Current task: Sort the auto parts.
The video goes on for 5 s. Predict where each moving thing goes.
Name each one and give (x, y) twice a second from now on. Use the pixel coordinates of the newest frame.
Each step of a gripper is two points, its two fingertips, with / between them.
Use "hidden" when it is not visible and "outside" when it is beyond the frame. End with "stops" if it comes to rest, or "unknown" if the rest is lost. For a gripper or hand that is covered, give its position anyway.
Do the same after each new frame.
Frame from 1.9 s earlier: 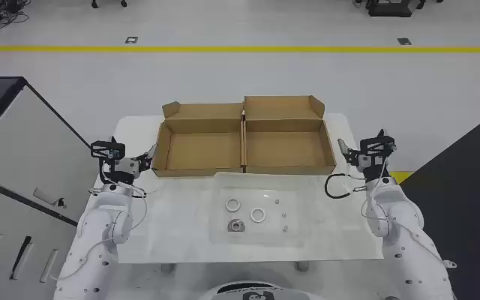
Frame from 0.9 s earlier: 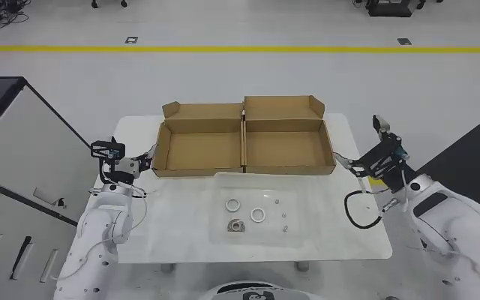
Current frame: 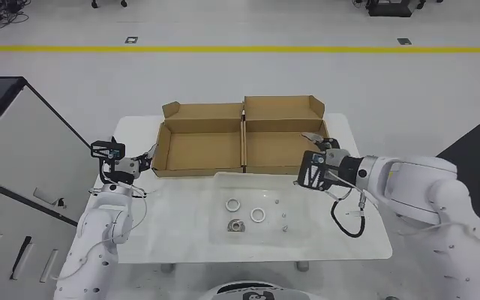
robot's right gripper: (294, 185)/(309, 131) (286, 208)/(294, 157) (286, 215)/(293, 164) (287, 232)/(290, 182) (293, 232)/(290, 183) (292, 228)/(289, 191) (291, 229)/(287, 201) (287, 232)/(284, 209) (287, 232)/(285, 211) (287, 232)/(285, 215) (283, 220)/(283, 220)

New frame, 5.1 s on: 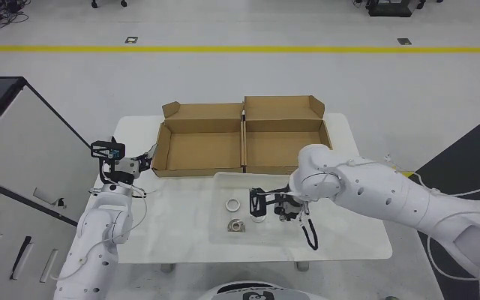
small silver bolt: (282, 219) (284, 205) (288, 203) (271, 189) (248, 170) (277, 149) (306, 160) (368, 157) (394, 144) (359, 146) (390, 150)
robot's right gripper: (283, 214)/(283, 214) (286, 200)/(286, 199) (290, 197)/(290, 197) (276, 182)/(276, 182) (243, 163)/(243, 163) (280, 138)/(279, 138) (312, 145)/(311, 145) (374, 163)/(372, 163) (376, 135)/(374, 135) (314, 139)/(313, 138) (417, 136)/(415, 135)

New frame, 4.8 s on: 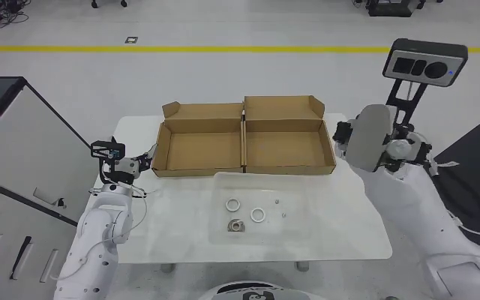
small silver bolt: (398, 149) (378, 151) (336, 160) (363, 160) (398, 147) (369, 122) (334, 90) (297, 63) (285, 81) (289, 107) (297, 130)
robot's right gripper: (379, 142)/(378, 141) (384, 141)/(383, 140) (295, 154)/(294, 153) (366, 152)/(365, 152) (391, 150)/(390, 150) (390, 149)/(388, 149) (332, 88)/(332, 88) (305, 57)/(305, 56) (288, 77)/(288, 77) (294, 106)/(294, 106) (300, 131)/(300, 131)

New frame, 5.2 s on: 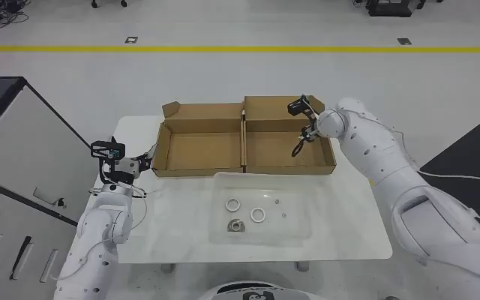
small silver bolt: (301, 138) (306, 149) (306, 151) (306, 151) hidden (306, 151) stops
robot's right gripper: (305, 137)/(305, 137) (310, 148)/(310, 148) (304, 155)/(314, 149) (291, 143)/(315, 126) (286, 155)/(312, 123) (277, 197)/(295, 156) (276, 205)/(292, 162) (281, 222)/(289, 178) (286, 223)/(290, 196) (288, 229)/(291, 203) (287, 228)/(290, 207)

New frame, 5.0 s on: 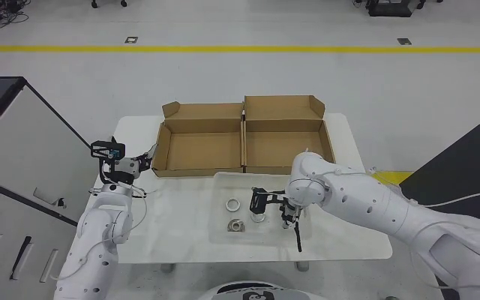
small shiny metal fastener: hidden hidden (283, 216) (283, 216) (279, 215) (275, 213) (272, 211) (278, 198) (292, 161) (351, 157) (398, 155)
robot's right gripper: (287, 228)/(290, 207) (283, 224)/(286, 205) (282, 221)/(286, 203) (284, 221)/(288, 204) (285, 214)/(285, 213) (277, 210)/(277, 210) (274, 209)/(274, 209) (268, 192)/(268, 192) (290, 157)/(290, 156) (338, 155)/(337, 155) (393, 154)/(392, 154)

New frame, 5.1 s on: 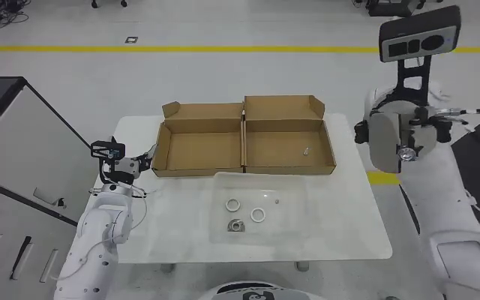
small shiny metal fastener: (407, 154) (342, 145) (343, 136) (363, 133) (344, 141) (392, 136) (382, 122) (354, 109) (326, 95) (310, 85) (305, 82)
robot's right gripper: (393, 154)/(392, 154) (329, 136)/(328, 136) (337, 141)/(336, 141) (372, 125)/(370, 125) (313, 144)/(312, 144) (415, 135)/(413, 135) (355, 132)/(354, 132) (355, 133)/(354, 133) (329, 113)/(327, 113) (312, 84)/(312, 84) (303, 88)/(303, 87)

